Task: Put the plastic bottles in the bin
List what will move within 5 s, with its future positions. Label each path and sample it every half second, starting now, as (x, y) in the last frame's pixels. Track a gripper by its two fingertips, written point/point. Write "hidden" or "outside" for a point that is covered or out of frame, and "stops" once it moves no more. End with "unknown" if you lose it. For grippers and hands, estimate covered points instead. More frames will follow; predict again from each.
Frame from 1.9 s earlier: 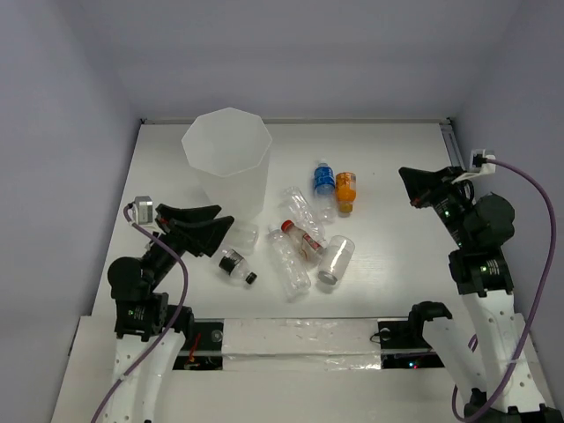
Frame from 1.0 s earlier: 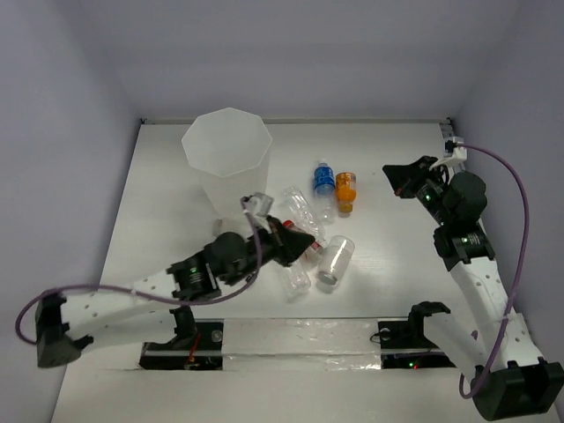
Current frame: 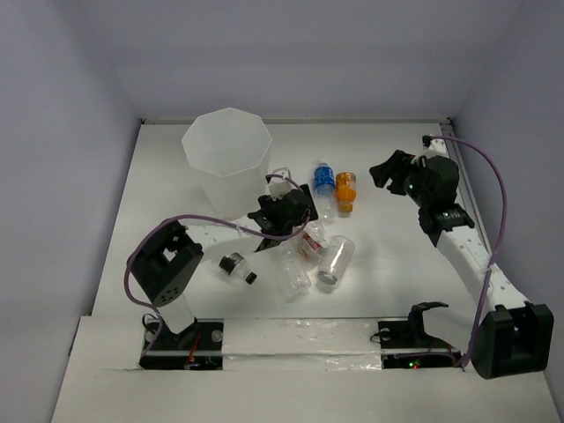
clear ribbed bottle: (303, 212) (305, 215) (307, 217) (308, 214) (309, 204) (305, 159) (203, 126) hidden hidden hidden hidden
small orange bottle: (345, 191) (345, 191) (345, 191) (346, 192) (351, 191) (362, 174) (351, 167) (299, 153) (253, 133) (225, 152) (222, 170)
tall clear white-capped bottle: (289, 262) (289, 262) (289, 262) (288, 263) (284, 264) (277, 266) stops
small red-capped bottle: (305, 241) (304, 241) (302, 241) (301, 243) (305, 239) (316, 227) stops
left gripper: (263, 197)/(306, 185) (261, 193)/(305, 180) (264, 189)/(302, 178) (264, 184)/(298, 173) (266, 172)/(298, 164) (272, 119)/(298, 129) (155, 93)/(183, 74) (147, 105)/(207, 77) (169, 159)/(213, 159) (200, 203)/(234, 225) (215, 218)/(239, 252)
right gripper: (371, 171)/(379, 185) (362, 173)/(379, 185) (350, 174)/(370, 181) (343, 180)/(362, 184) (342, 183)/(359, 187) (353, 164)/(372, 174) (342, 155)/(357, 174) (287, 141)/(308, 161) (241, 121)/(260, 140) (221, 115)/(252, 132) (264, 159)/(291, 177)

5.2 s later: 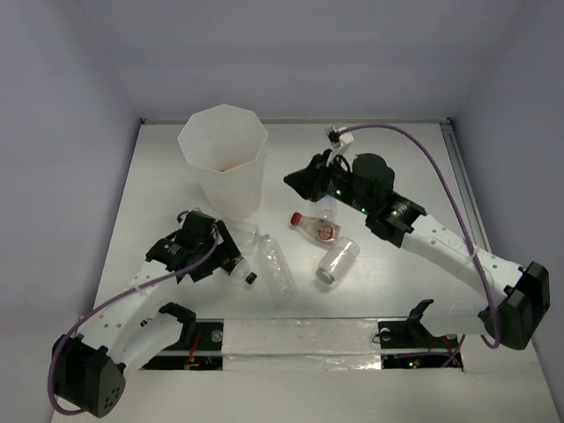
small black-label bottle: (235, 265) (235, 265) (235, 266) (243, 256) (239, 185) hidden hidden (225, 165) stops
tall clear white-capped bottle: (277, 266) (277, 266) (277, 266) (281, 264) (290, 252) (308, 232) (304, 189) (277, 131) (238, 116) (228, 132) (224, 148)
left gripper: (219, 222)/(238, 261) (228, 222)/(235, 267) (232, 235)/(230, 269) (233, 221)/(236, 257) (209, 145)/(238, 181) (181, 98)/(226, 101) (166, 108)/(213, 96) (163, 133)/(200, 140) (192, 196)/(229, 211) (205, 214)/(240, 231) (207, 212)/(240, 228)
right gripper: (285, 180)/(308, 199) (265, 233)/(296, 241) (263, 251)/(290, 255) (267, 258)/(289, 260) (275, 247)/(296, 255) (293, 224)/(317, 242) (289, 179)/(312, 205) (262, 120)/(281, 151) (226, 100)/(242, 128) (225, 109)/(248, 137) (236, 130)/(265, 158)

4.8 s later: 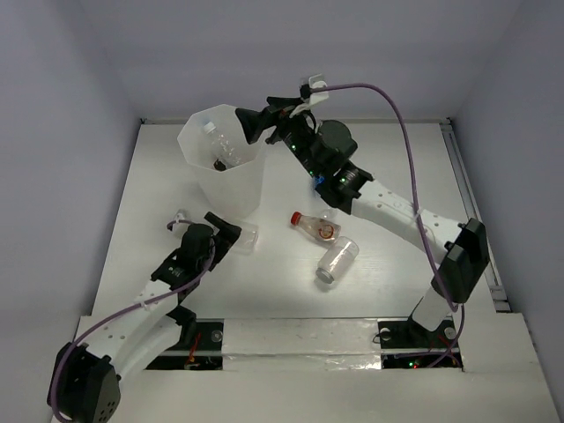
clear jar with silver lid: (235, 234) (235, 234) (235, 233) (232, 232) (233, 236) (220, 216) (206, 171) (217, 132) (213, 135) (221, 152) (225, 157)
blue-label bottle: (324, 190) (324, 190) (324, 190) (324, 190) (324, 190) (324, 190) (324, 190) (325, 190) (327, 171) (320, 115) (269, 100)
left gripper: (208, 213)/(241, 230) (206, 210)/(239, 226) (209, 207)/(240, 223) (207, 207)/(238, 221) (203, 217)/(238, 227) (188, 211)/(223, 210) (179, 172)/(211, 166) (194, 115)/(227, 130) (166, 114)/(210, 96) (159, 122)/(213, 96) (169, 112)/(205, 111)
right gripper: (236, 111)/(265, 142) (235, 168)/(265, 190) (249, 192)/(270, 184) (275, 216)/(296, 204) (304, 214)/(326, 214) (320, 191)/(339, 194) (315, 176)/(333, 176) (314, 185)/(333, 184) (317, 170)/(335, 172) (305, 114)/(329, 134) (253, 101)/(278, 124)

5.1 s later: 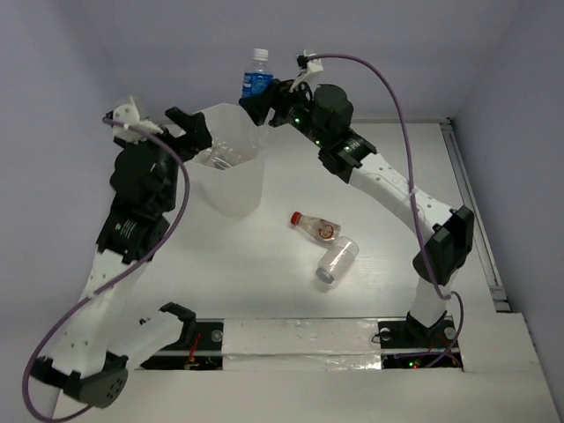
blue-label bottle: (256, 100) (242, 111) (236, 123) (231, 128) stops
wide clear jar with silver lid: (337, 260) (337, 260) (337, 260) (337, 260) (337, 260) (337, 259) (329, 258) (305, 246) (262, 227) (224, 148) (203, 113)
left gripper: (171, 109)/(203, 115) (185, 158)/(221, 166) (218, 179)/(259, 193) (279, 200)/(324, 221) (316, 216)/(360, 243) (323, 223)/(363, 249) (313, 232)/(350, 257) (279, 231)/(317, 257) (245, 221)/(278, 231) (219, 140)/(250, 150) (179, 108)/(202, 93)
right gripper: (241, 101)/(265, 123) (227, 112)/(250, 131) (253, 122)/(278, 142) (322, 135)/(341, 163) (355, 161)/(377, 192) (354, 179)/(377, 206) (343, 188)/(367, 207) (322, 199)/(345, 204) (303, 222)/(323, 217) (296, 228)/(315, 220) (298, 227)/(314, 222)

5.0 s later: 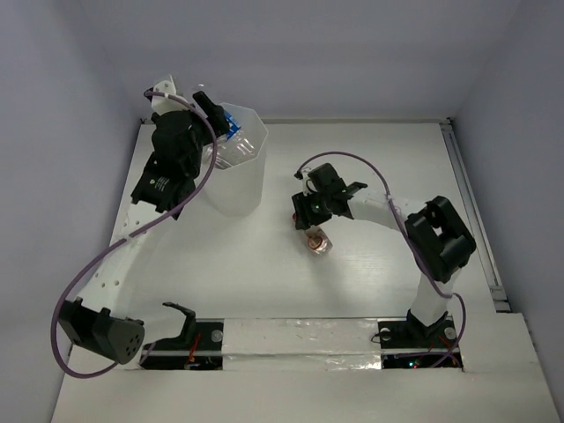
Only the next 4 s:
blue-label bottle: (230, 130) (231, 129) (231, 128) (229, 130) (226, 130) (231, 130) (242, 125) stops
wide clear jar with silver lid: (203, 113) (200, 122) (199, 126) (196, 127) (194, 128) (195, 126) (207, 122) stops
small red-capped bottle: (312, 234) (312, 221) (306, 193) (268, 130) (238, 128) (236, 141) (240, 141) (237, 137) (235, 137)
left gripper: (179, 108)/(202, 93) (164, 120)/(208, 100) (163, 120)/(214, 103) (181, 106)/(210, 108) (178, 104)/(201, 111) (174, 105)/(198, 111) (191, 115)/(208, 123) (206, 121)/(216, 129) (201, 121)/(207, 125)
right gripper: (298, 227)/(314, 222) (297, 213)/(317, 216) (291, 182)/(315, 197) (255, 117)/(282, 140) (227, 115)/(249, 136) (219, 130)/(246, 147) (240, 112)/(262, 139) (254, 124)/(269, 122) (266, 131)/(270, 126)

